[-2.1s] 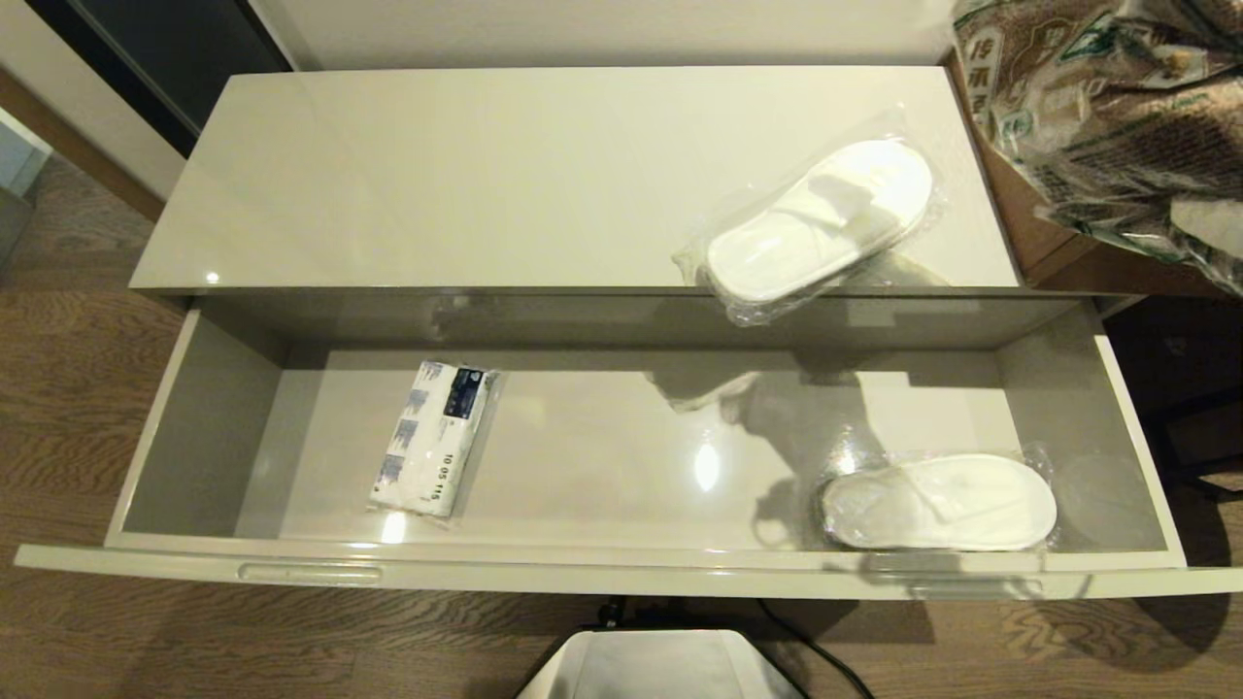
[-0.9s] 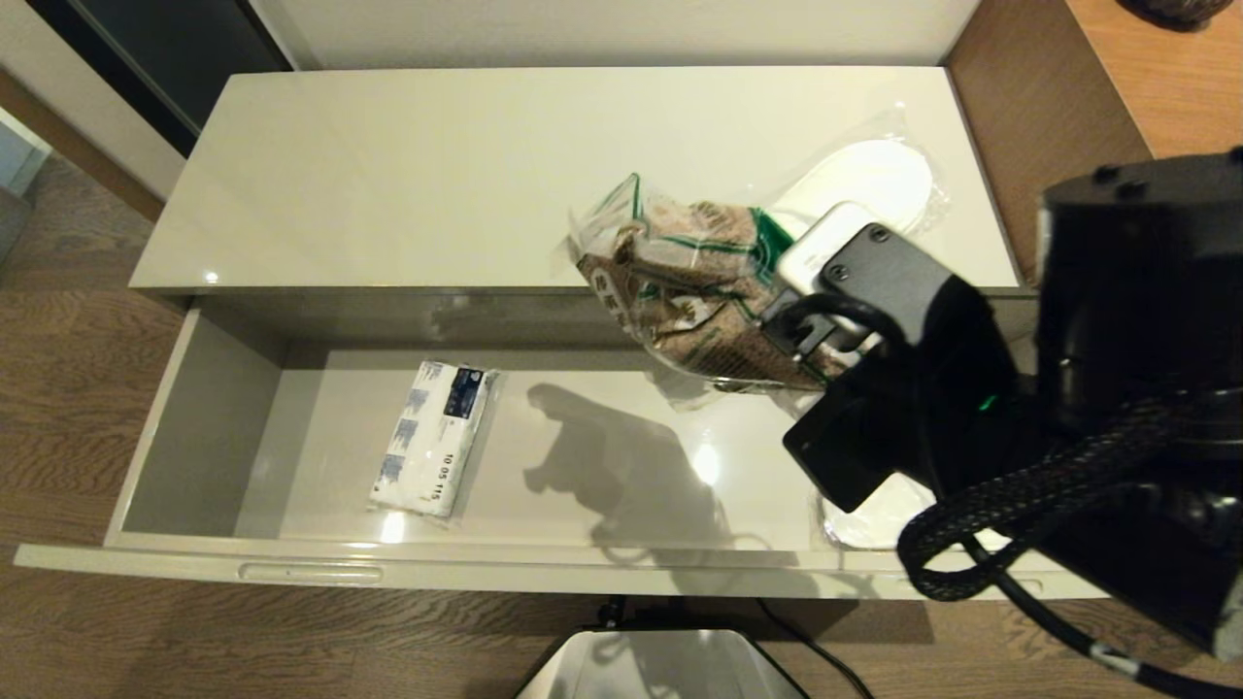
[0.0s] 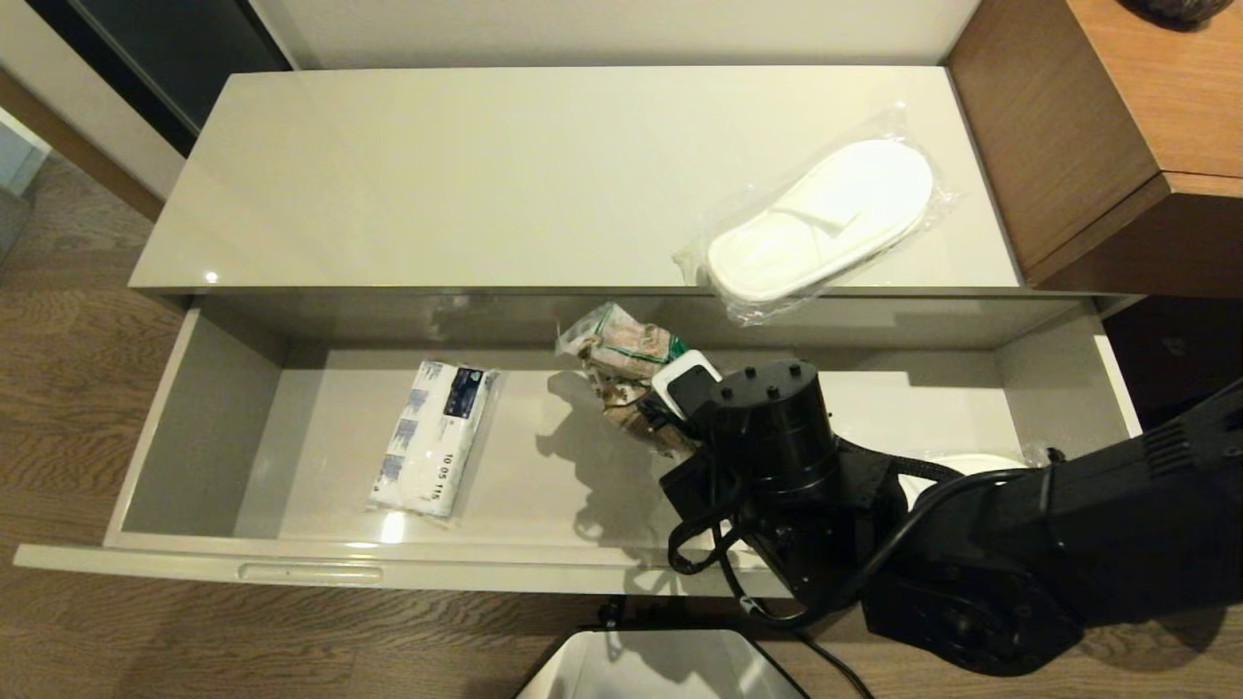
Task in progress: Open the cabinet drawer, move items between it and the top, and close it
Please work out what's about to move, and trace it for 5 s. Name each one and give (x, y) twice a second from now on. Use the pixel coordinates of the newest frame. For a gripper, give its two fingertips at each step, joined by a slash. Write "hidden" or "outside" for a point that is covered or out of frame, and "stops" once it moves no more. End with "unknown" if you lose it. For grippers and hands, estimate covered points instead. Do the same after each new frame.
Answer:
brown and green plastic bag: (641, 388) (647, 410) (653, 431) (658, 451) stops
robot's right gripper: (669, 447)/(695, 427) (669, 466)/(702, 443) (673, 449)/(738, 409) (902, 308)/(1030, 285) outside outside outside (1210, 382)/(1214, 384) (1119, 372)/(1122, 375) (1043, 323)/(1047, 326) (902, 306)/(958, 350)

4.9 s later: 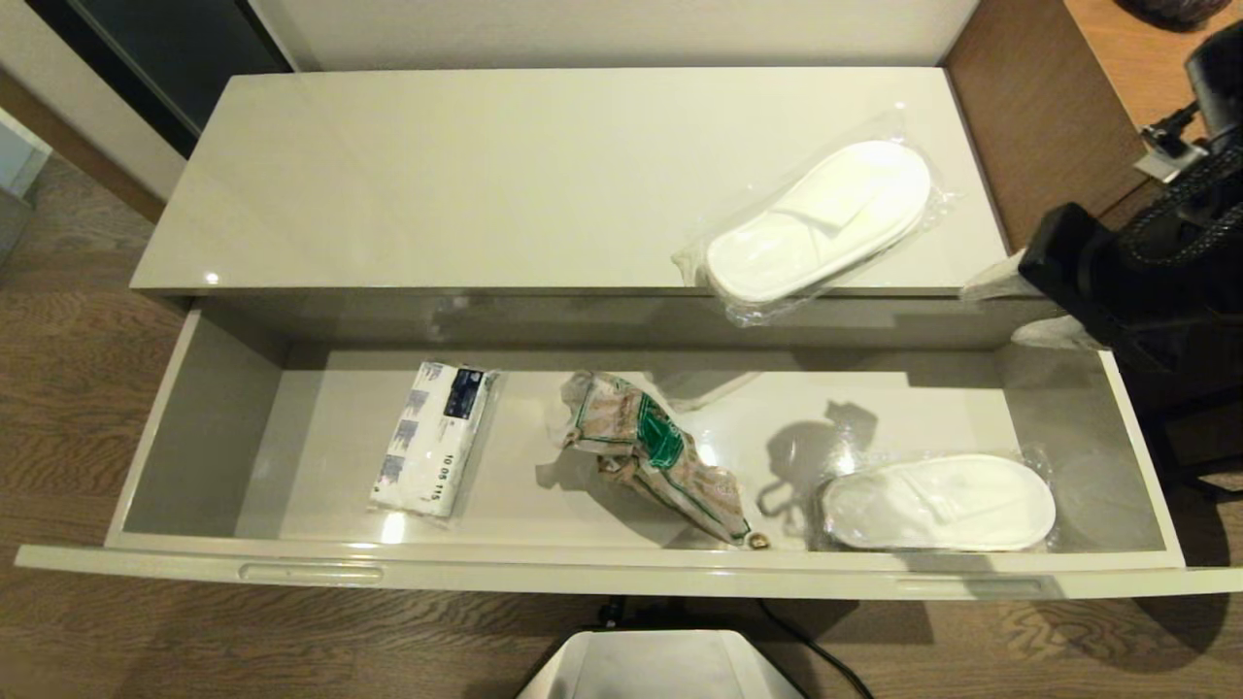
wrapped white slippers: (820, 219) (820, 219) (820, 219) (817, 220) (811, 222) (809, 215) (810, 198) (818, 195) (876, 212) (1038, 292) (901, 423)
robot's right gripper: (952, 296)/(999, 332) (824, 315)/(891, 371) (801, 274)/(869, 336) (772, 267)/(840, 333) (746, 280)/(813, 342) (758, 284)/(800, 323) (780, 285)/(782, 287) (815, 256)/(817, 258) (920, 236)/(923, 238) (1153, 246)/(1156, 248) outside

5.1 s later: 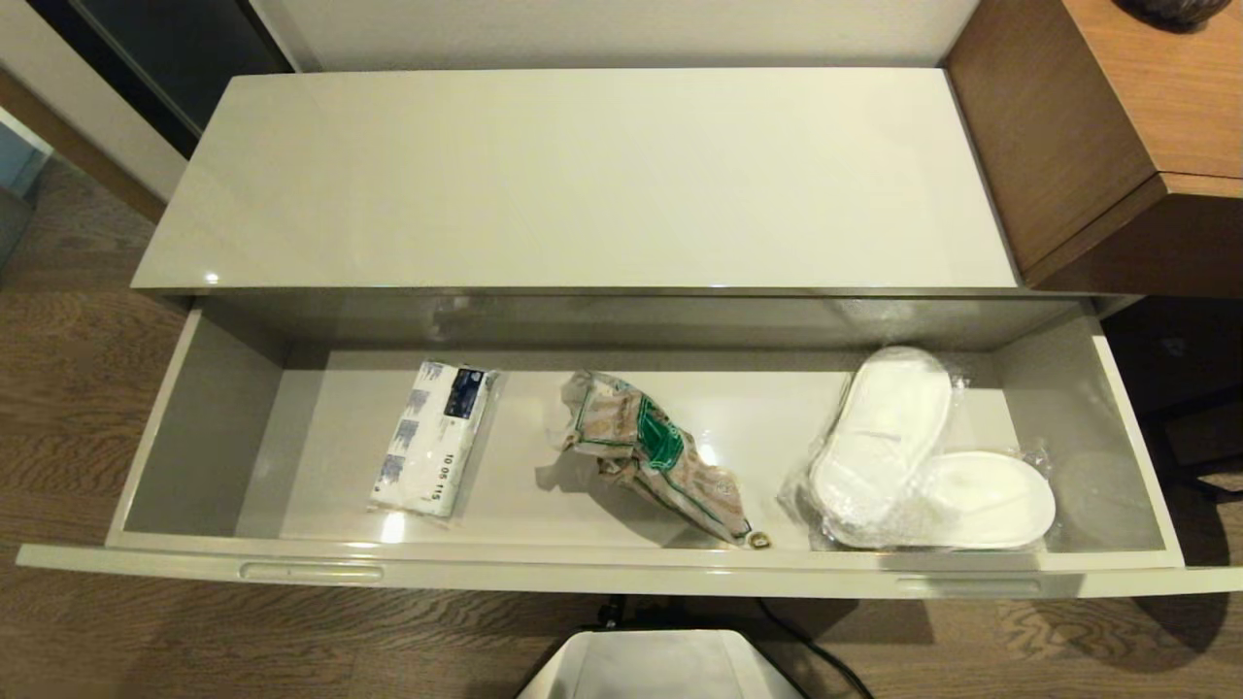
brown and green plastic bag: (656, 452) (656, 452) (656, 452) (656, 452) (656, 452) (656, 452) (656, 452) (656, 452) (656, 452) (658, 409) (659, 366)
wrapped white slippers: (880, 441) (878, 445) (878, 445) (878, 445) (878, 445) (878, 445) (878, 445) (878, 445) (878, 445) (866, 398) (855, 351)
glossy cabinet drawer: (637, 443) (637, 443) (637, 443) (637, 443) (637, 443) (637, 443) (637, 443) (637, 443) (637, 443) (638, 412) (640, 382)
white tissue pack: (431, 439) (431, 439) (431, 439) (431, 439) (431, 439) (431, 439) (431, 439) (431, 439) (431, 439) (439, 394) (447, 349)
robot's right gripper: outside outside outside outside outside outside outside outside outside (994, 610)/(996, 612) (996, 476)/(998, 478)

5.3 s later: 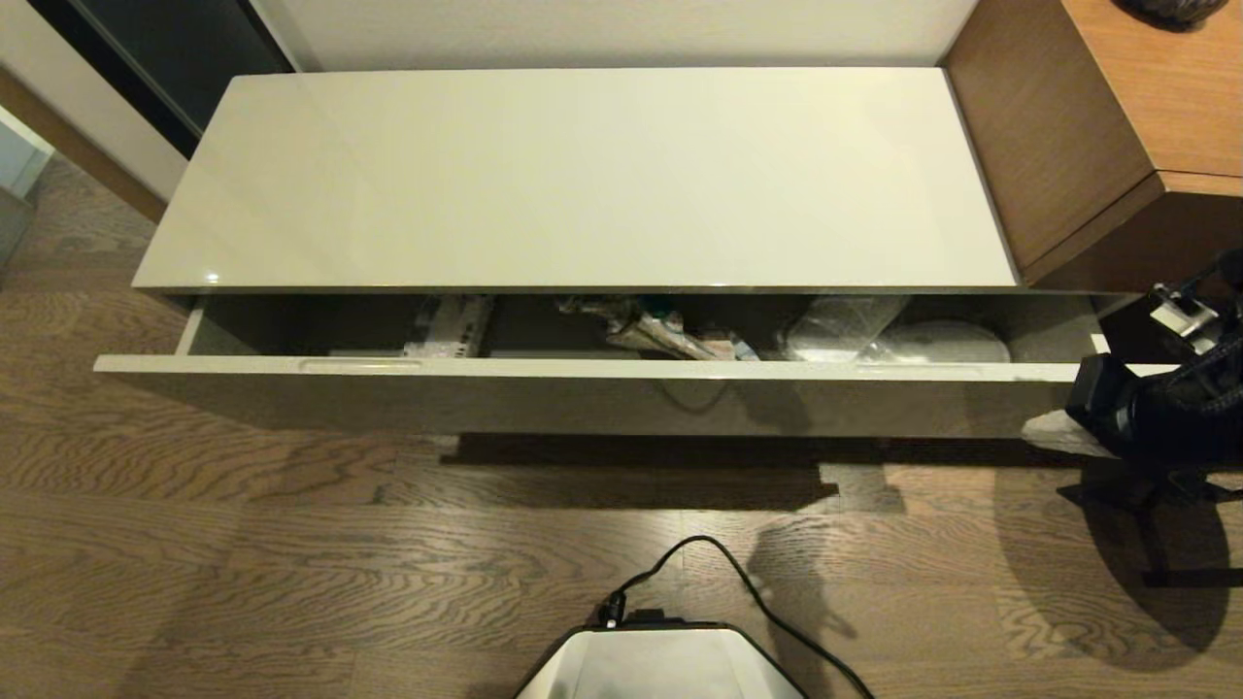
brown and green plastic bag: (660, 338) (660, 307) (660, 307) (660, 307) (660, 307) hidden hidden hidden hidden hidden hidden
wrapped white slippers: (847, 320) (835, 291) (835, 291) (835, 291) (835, 291) hidden hidden hidden hidden hidden hidden
white tissue pack: (453, 318) (460, 291) (460, 291) (460, 291) (460, 291) hidden hidden hidden hidden hidden hidden
robot's right gripper: (1013, 431)/(1015, 432) (998, 422)/(1000, 424) (960, 382)/(963, 384) (965, 343)/(967, 344) (958, 344)/(960, 346) (970, 325)/(972, 326) (964, 319)/(966, 320) (960, 308)/(962, 309) (987, 307)/(989, 308) outside outside

